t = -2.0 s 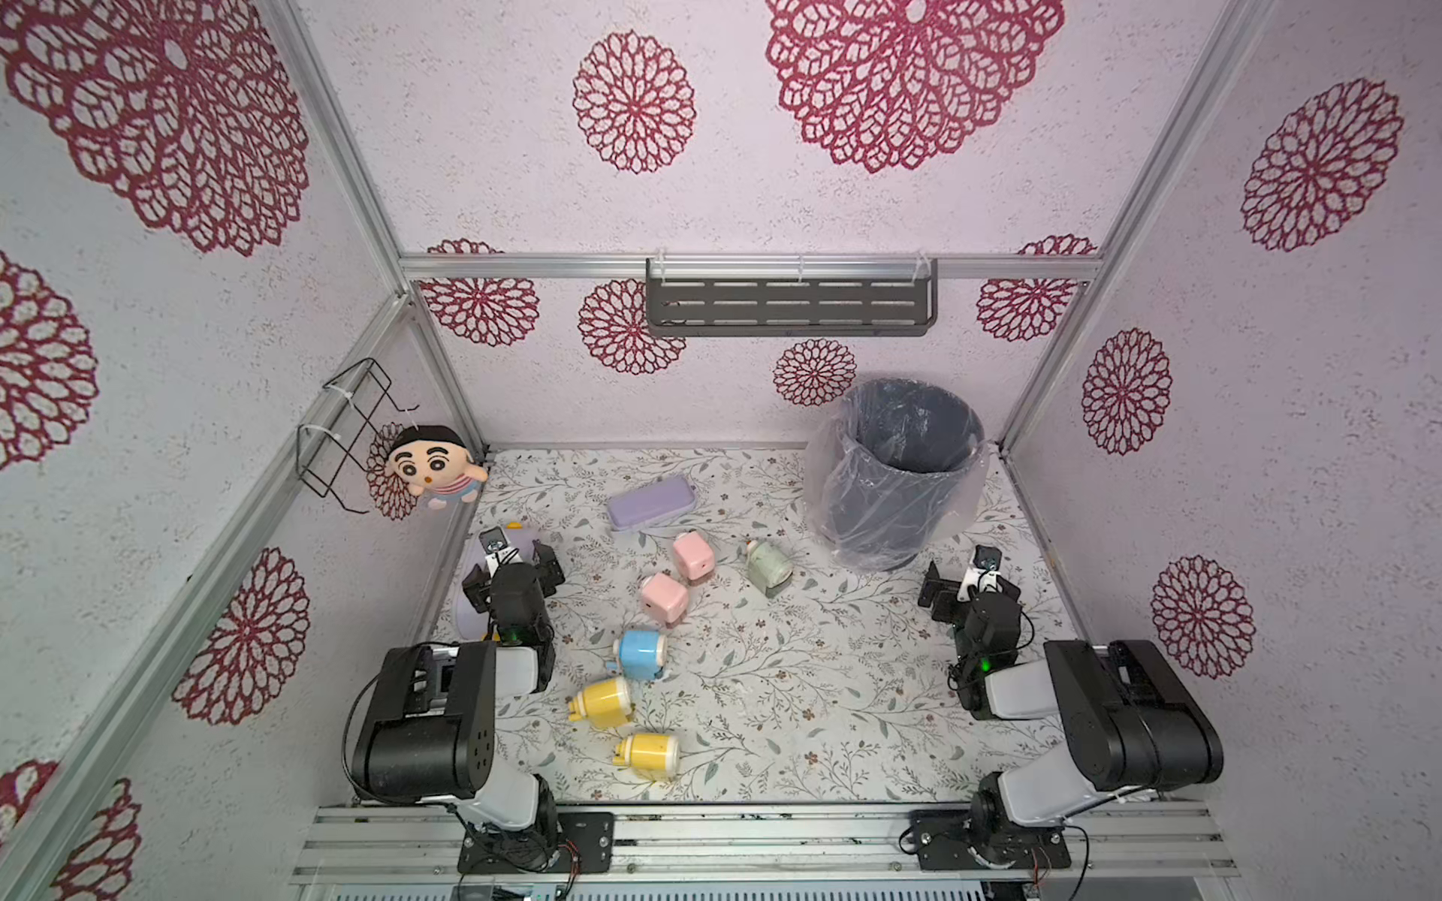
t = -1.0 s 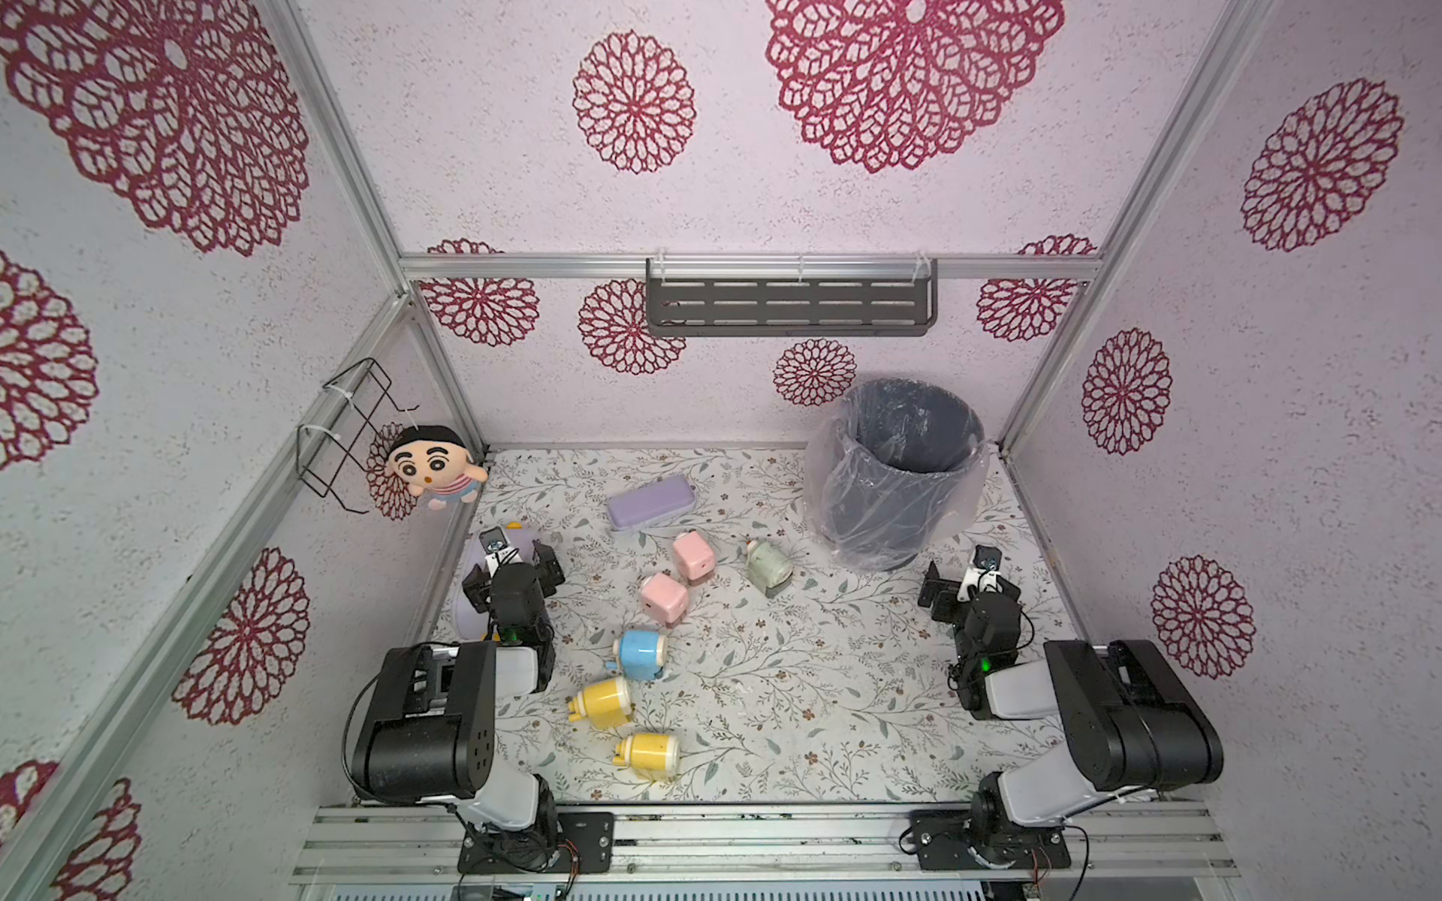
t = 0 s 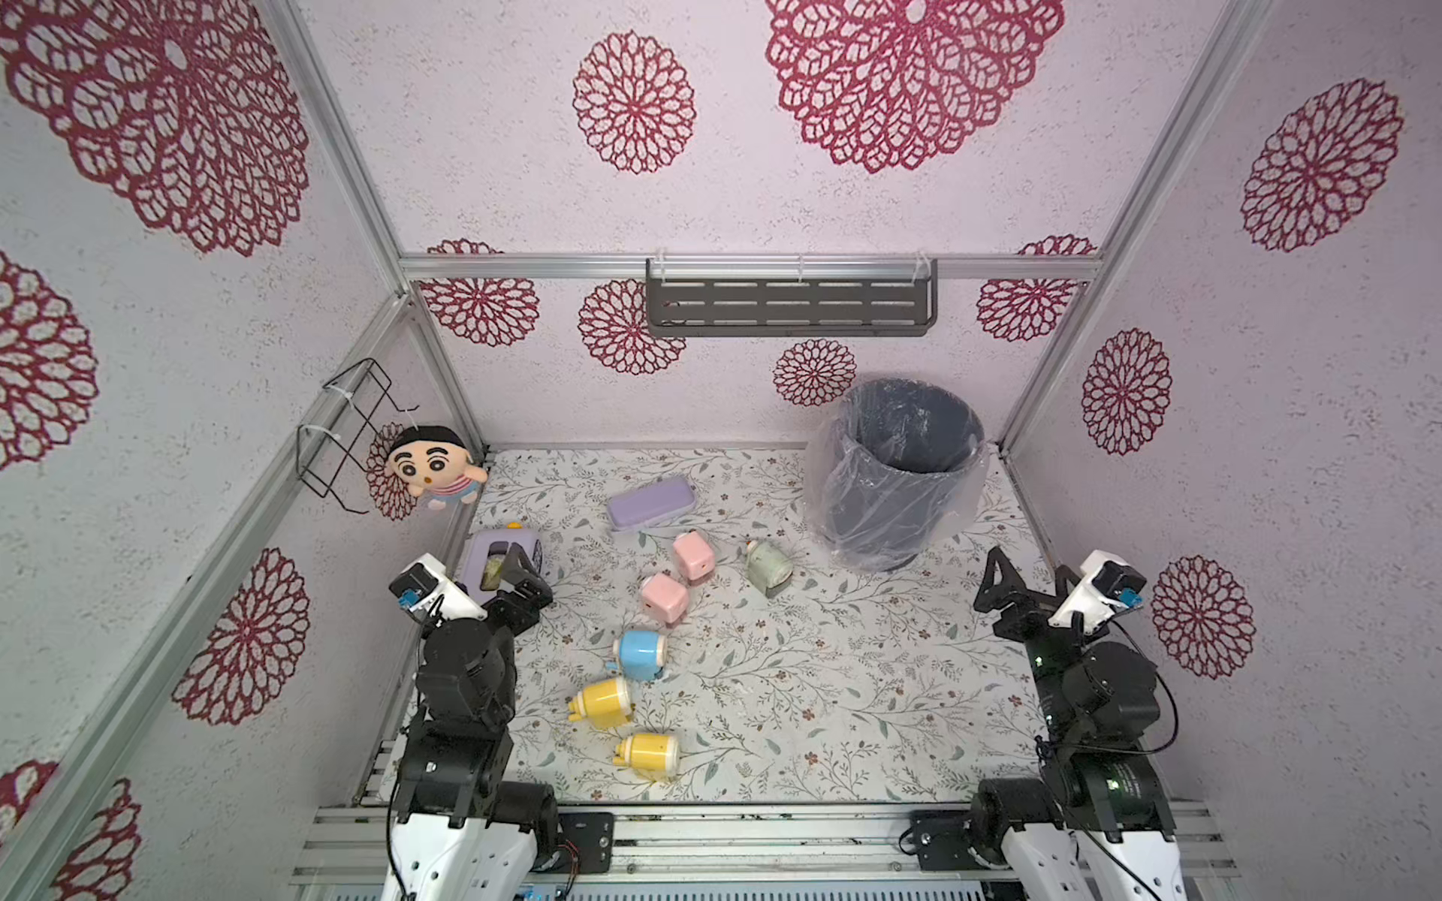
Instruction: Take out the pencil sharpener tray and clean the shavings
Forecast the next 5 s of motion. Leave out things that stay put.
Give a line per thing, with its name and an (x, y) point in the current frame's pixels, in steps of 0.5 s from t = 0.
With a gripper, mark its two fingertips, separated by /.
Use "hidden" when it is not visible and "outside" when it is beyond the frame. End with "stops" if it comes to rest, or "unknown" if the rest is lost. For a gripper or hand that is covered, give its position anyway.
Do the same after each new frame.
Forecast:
robot's left gripper: (464, 583)/(520, 546) (528, 616)/(567, 578) (599, 594)/(640, 558) (669, 558)/(718, 528) (702, 551)/(748, 522) (729, 562)/(773, 534) (746, 574)/(779, 552) (752, 569)/(777, 552) (745, 566)/(773, 549) (741, 581)/(770, 563) (740, 584)/(768, 563)
robot's right gripper: (988, 549)/(1052, 567) (943, 584)/(993, 602) (895, 605)/(937, 618) (860, 614)/(909, 620) (877, 610)/(930, 620) (880, 608)/(933, 619) (876, 611)/(928, 621) (875, 611)/(927, 621) (849, 621)/(895, 620) (795, 638)/(841, 613) (760, 626)/(798, 600)

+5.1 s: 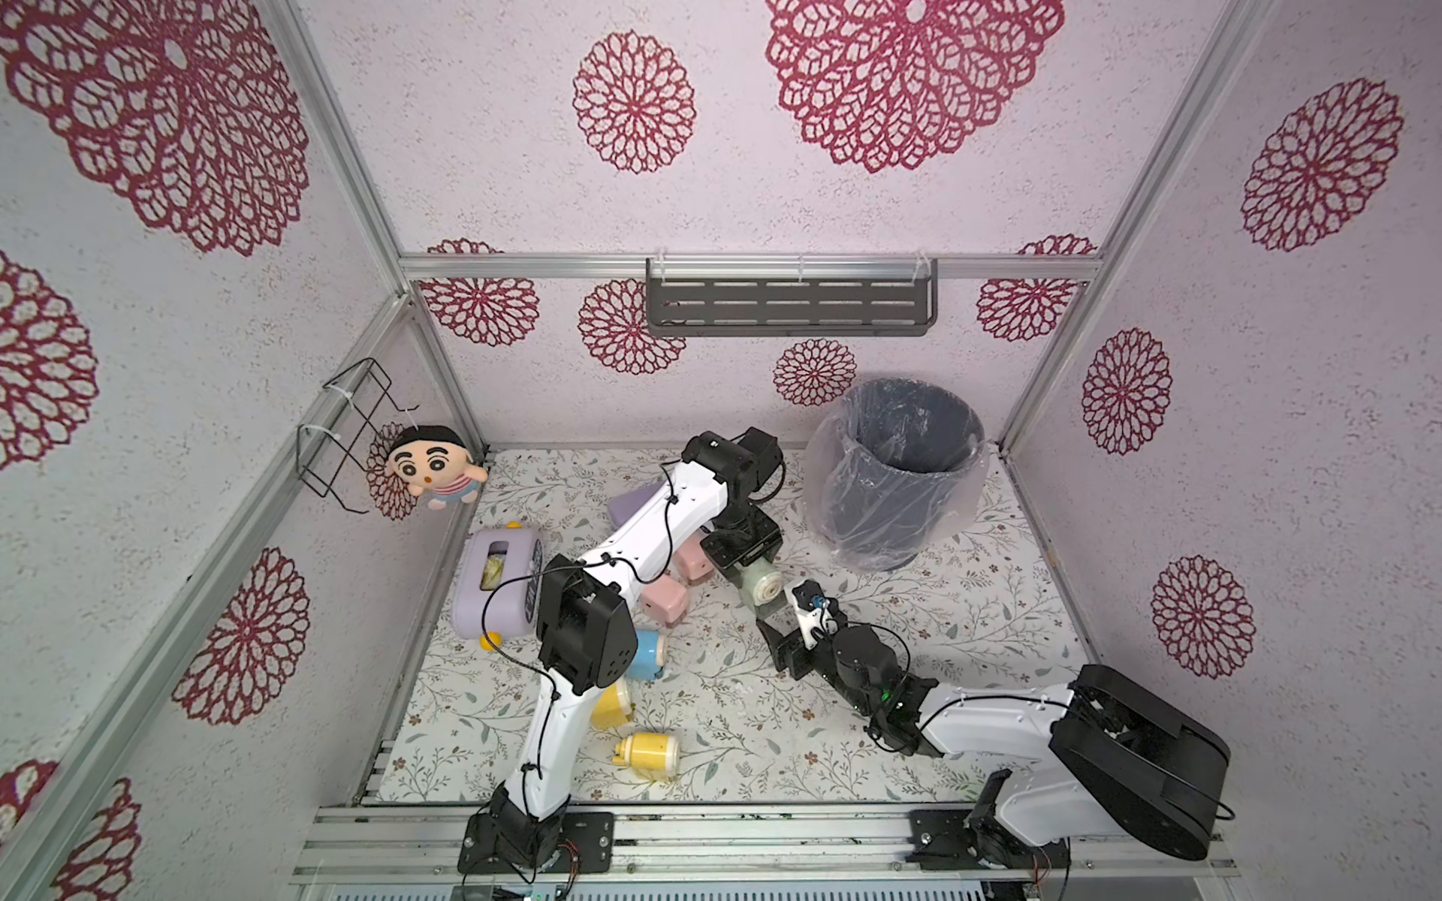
green pencil sharpener: (759, 579) (755, 577) (755, 577) (755, 577) (751, 577) (748, 577) (748, 576) (748, 575) (748, 565) (763, 545) (782, 523)
clear grey shavings tray: (766, 601) (762, 599) (762, 599) (762, 601) (763, 605) (759, 604) (760, 604) (761, 604) (787, 607) (814, 609) (840, 610)
robot's left gripper: (741, 584)/(768, 563) (740, 584)/(767, 563) (739, 585)/(766, 563) (736, 584)/(762, 563) (730, 582)/(756, 561) (728, 581)/(754, 560) (727, 581)/(754, 560) (726, 580)/(753, 560) (725, 567)/(752, 548) (752, 550)/(779, 537) (765, 521)/(792, 510)
robot's right gripper: (757, 623)/(795, 598) (750, 613)/(782, 591) (751, 609)/(779, 590) (750, 610)/(778, 591) (749, 615)/(787, 589) (745, 615)/(780, 590) (742, 609)/(777, 585) (746, 610)/(772, 591) (774, 623)/(802, 605) (809, 632)/(839, 620) (827, 621)/(859, 613)

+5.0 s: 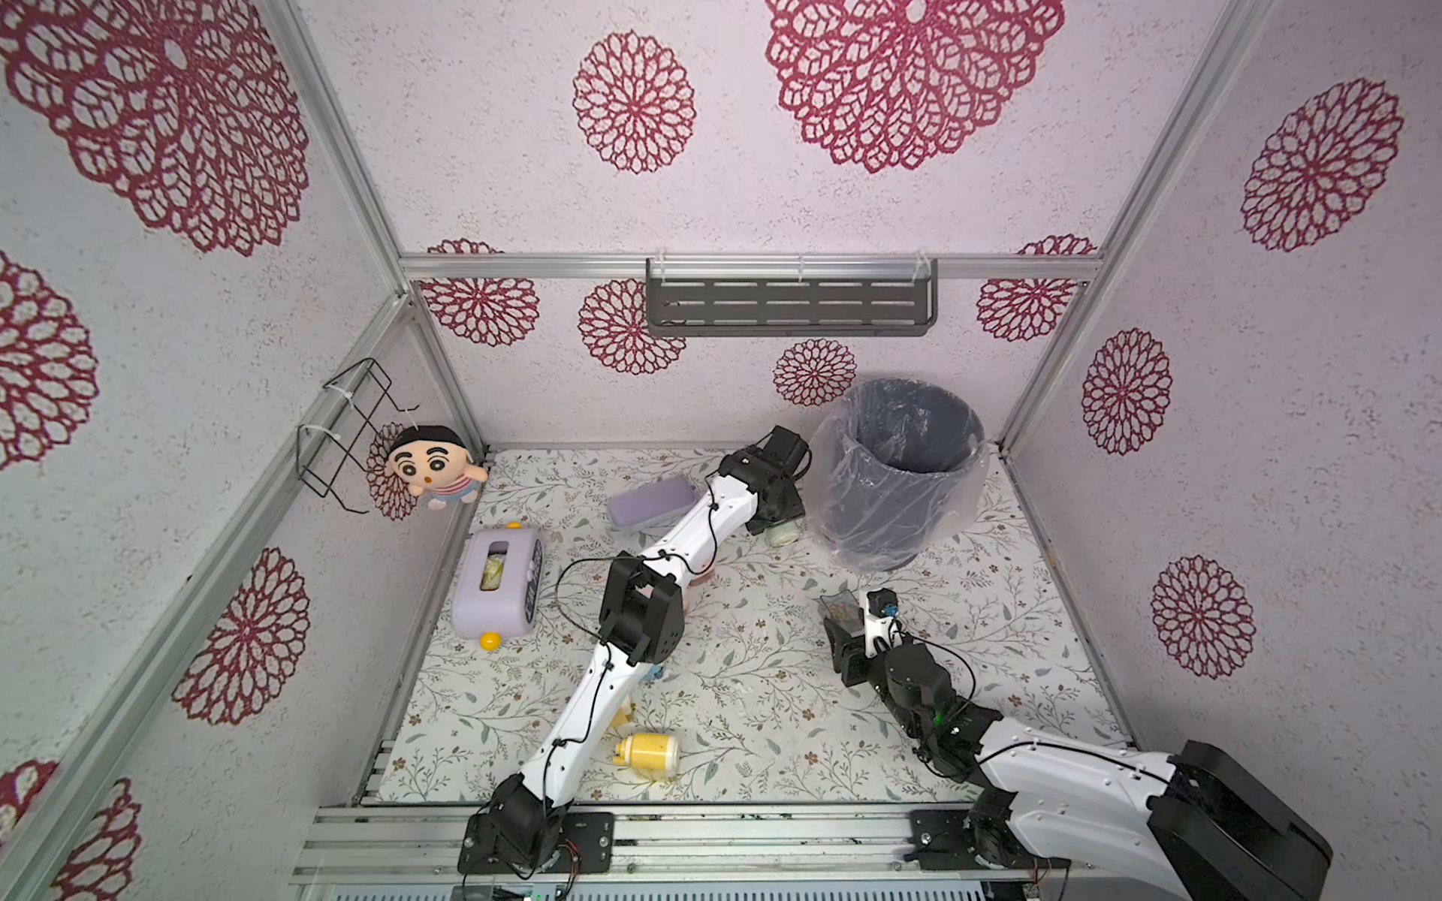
clear grey shavings tray: (840, 610) (840, 610) (845, 610) (845, 610) (841, 583) (839, 533) (867, 433) (888, 402) (903, 408) stops
robot's left gripper: (765, 521)/(792, 510) (771, 522)/(797, 508) (773, 528)/(811, 508) (757, 517)/(804, 495) (726, 527)/(776, 512) (672, 571)/(724, 573) (657, 557)/(711, 561) stops
robot's right gripper: (827, 621)/(859, 613) (828, 623)/(860, 615) (831, 622)/(862, 615) (831, 623)/(862, 616) (830, 607)/(861, 598) (821, 545)/(855, 537) (858, 419)/(897, 420) (875, 394)/(909, 405) (884, 392)/(902, 421) (915, 388)/(906, 425) (920, 384)/(901, 420)

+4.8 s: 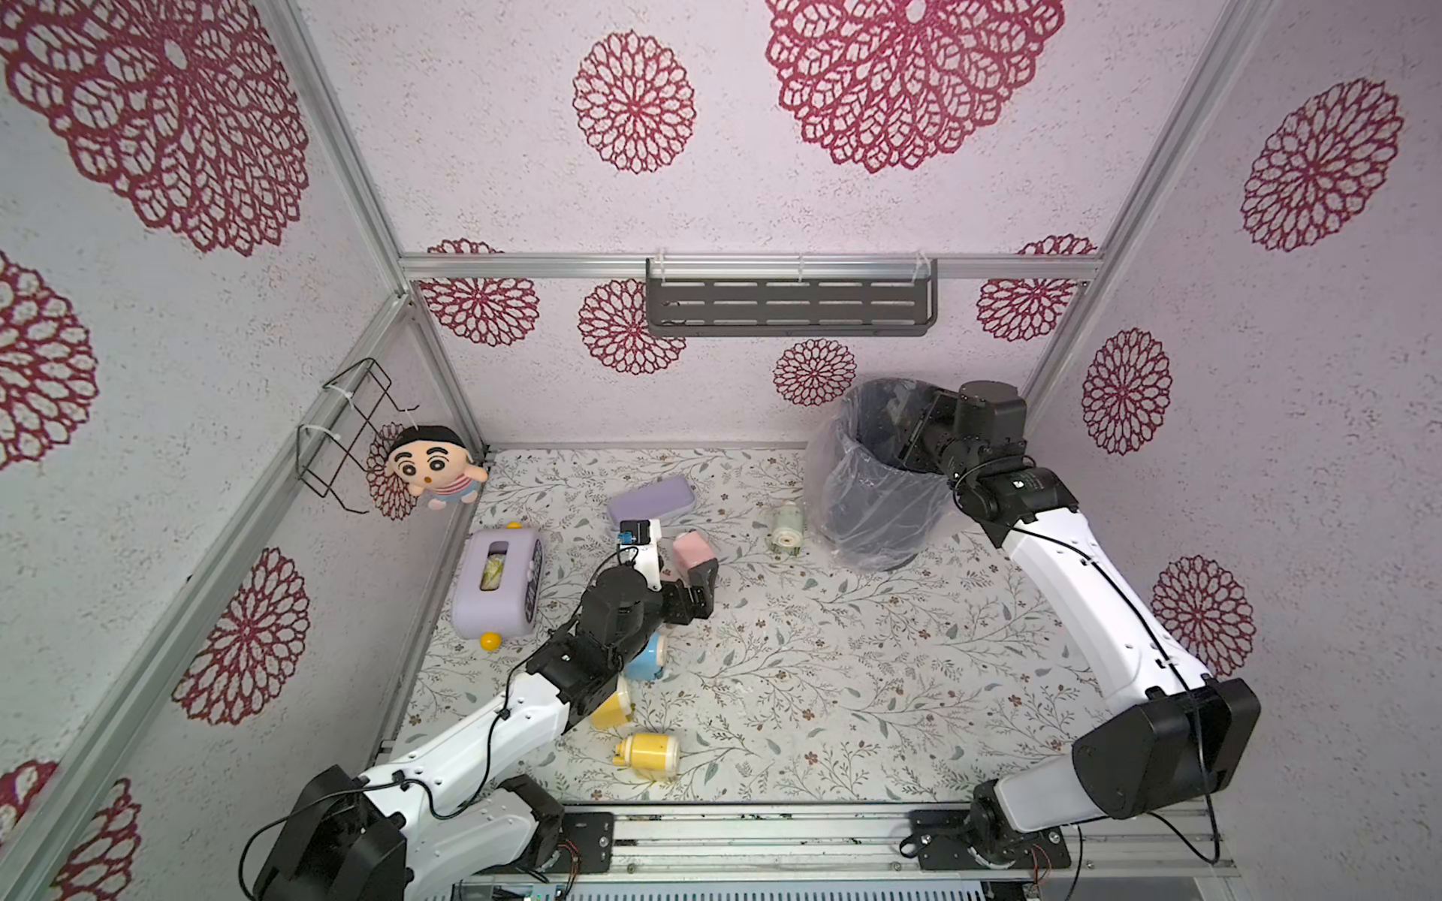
clear grey shavings tray: (910, 410) (907, 415) (904, 420) (902, 425) (901, 429) (899, 434) (914, 412) (886, 437) (825, 550) (811, 594) (793, 579)
robot's right gripper: (920, 387)/(902, 423) (908, 414)/(890, 448) (916, 389)/(896, 424) (915, 410)/(896, 444) (915, 415)/(897, 449) (910, 420)/(893, 453) (908, 390)/(912, 425) (877, 396)/(900, 417) (809, 559)/(841, 558) (805, 605)/(836, 602) (781, 587)/(811, 581)

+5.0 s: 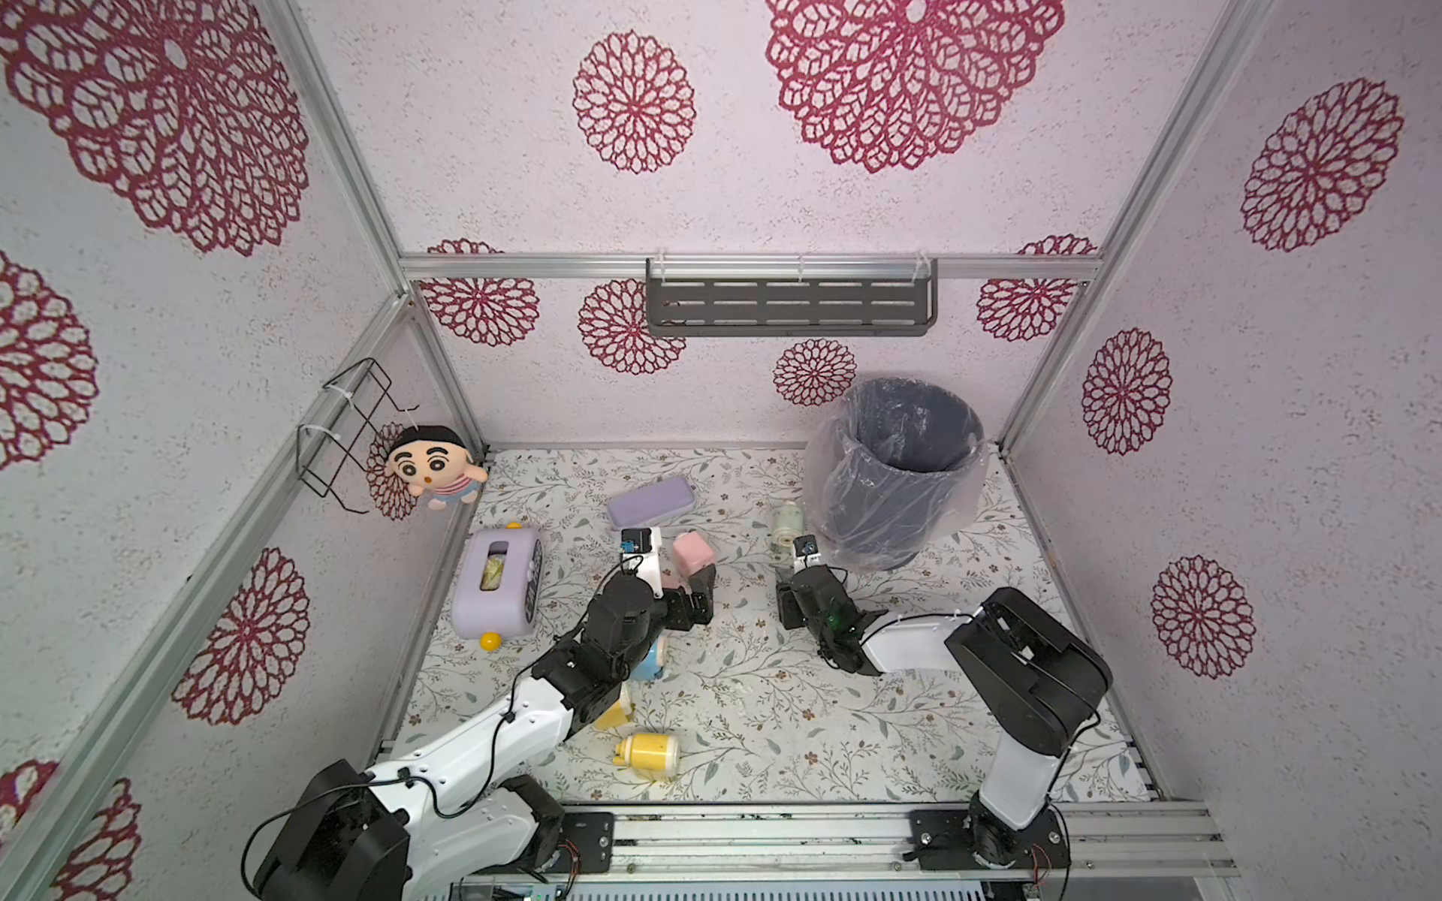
robot's left gripper: (659, 566)/(714, 569) (659, 566)/(714, 569) (659, 566)/(714, 569) (641, 559)/(698, 560) (633, 561)/(692, 557) (604, 580)/(660, 557) (623, 567)/(678, 543) (639, 562)/(692, 537) (655, 554)/(700, 527) (677, 559)/(711, 535) (687, 561)/(711, 544)
robot's right gripper: (781, 587)/(811, 581) (781, 581)/(812, 575) (779, 595)/(822, 584) (812, 572)/(867, 565) (854, 609)/(911, 610) (845, 603)/(900, 604) (835, 610)/(888, 608) stops

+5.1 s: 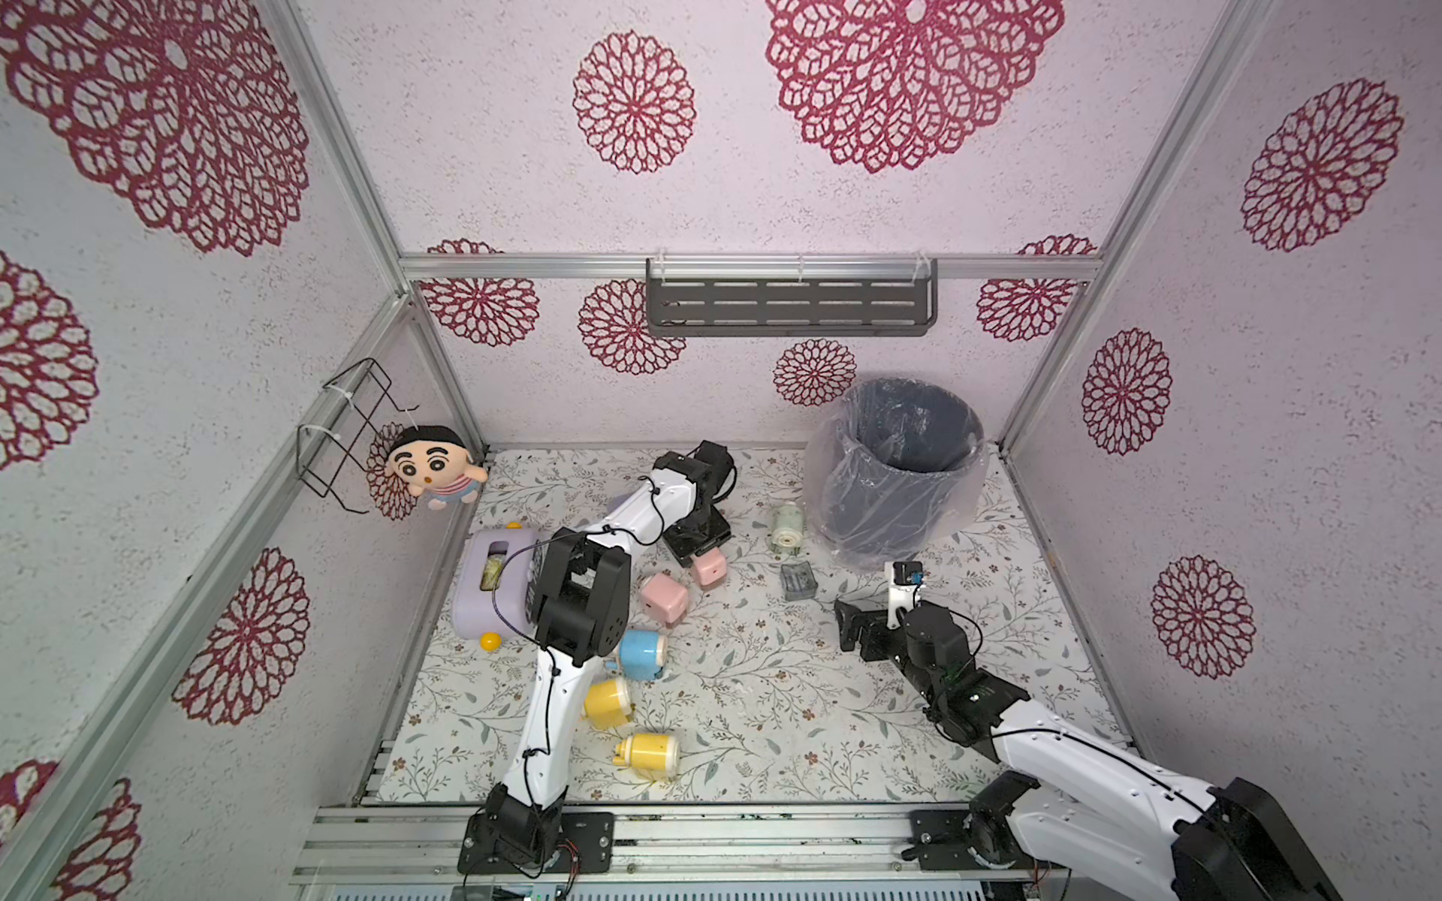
pink pencil sharpener: (705, 565) (730, 561) (725, 588) (728, 601) stops
clear pinkish shavings tray: (712, 581) (737, 579) (735, 608) (739, 622) stops
robot's left gripper: (689, 564)/(714, 547) (708, 558)/(735, 537) (707, 595)/(733, 571) (709, 609)/(733, 585) stops
robot's right gripper: (837, 605)/(890, 601) (827, 619)/(878, 606) (769, 657)/(810, 625) (738, 645)/(773, 613) (727, 640)/(758, 610) (727, 635)/(751, 612) (730, 636)/(754, 614) (733, 638)/(756, 615) (737, 640)/(760, 617) (729, 649)/(764, 616) (722, 638)/(756, 607)

